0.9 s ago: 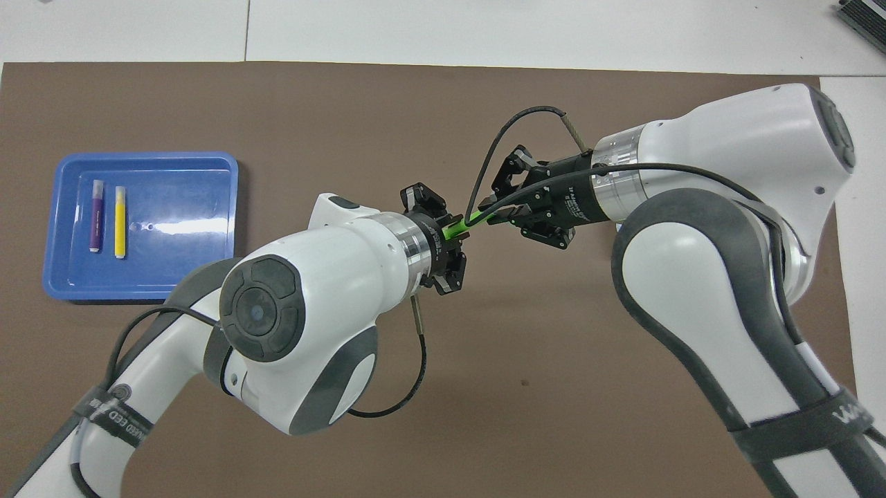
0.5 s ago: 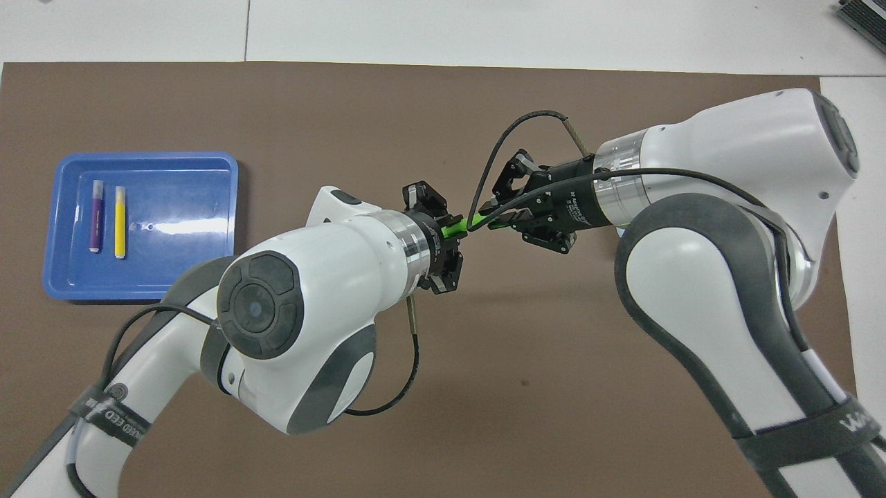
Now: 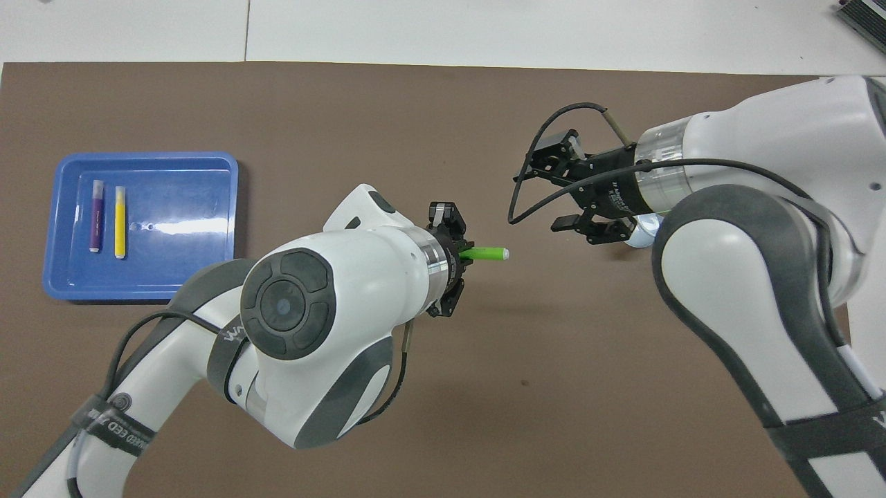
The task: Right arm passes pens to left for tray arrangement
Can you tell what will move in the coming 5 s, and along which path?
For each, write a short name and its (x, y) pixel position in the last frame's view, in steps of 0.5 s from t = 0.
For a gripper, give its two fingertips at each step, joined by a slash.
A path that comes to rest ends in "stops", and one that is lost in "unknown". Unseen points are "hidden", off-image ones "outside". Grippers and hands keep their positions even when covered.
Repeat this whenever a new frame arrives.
green pen: (464, 253) (406, 266) (299, 253) (197, 239) (148, 230) (152, 221) (159, 213) (162, 214) stops
robot's left gripper: (466, 243)/(465, 256) (412, 257)/(406, 268) (299, 245)/(290, 252) (201, 236)/(190, 240) (154, 233)/(143, 234) (166, 225)/(156, 226) (165, 215)/(156, 216) (166, 217)/(157, 218) (179, 216)/(148, 221) (176, 215)/(142, 220) (155, 209)/(99, 216)
robot's right gripper: (556, 222)/(522, 178) (696, 217)/(648, 187) (801, 220)/(738, 201) (832, 234)/(764, 221) (834, 239)/(765, 233) stops

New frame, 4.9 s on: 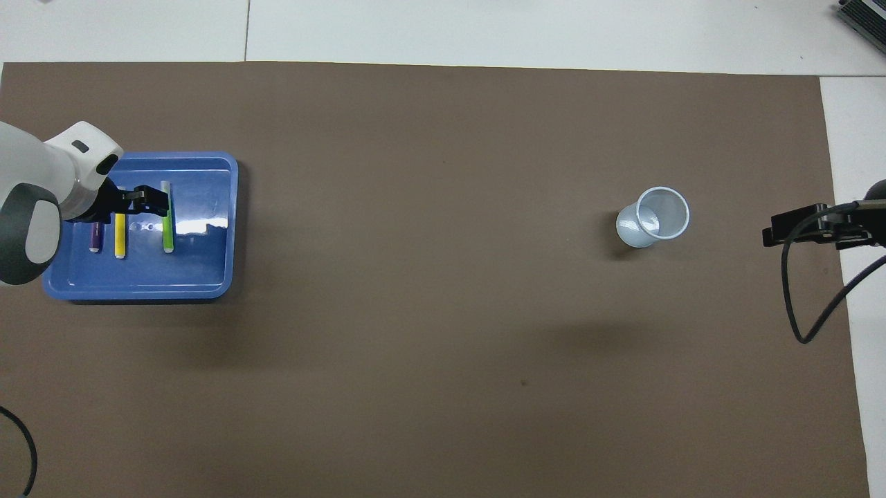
robot's left gripper: (161, 209)/(110, 216) (137, 211)/(77, 222) (114, 215)/(43, 229) (98, 220)/(24, 238) (94, 226)/(18, 241) (116, 231)/(40, 243) (118, 234)/(38, 243) (133, 237)/(54, 243) (131, 233)/(52, 240) stops

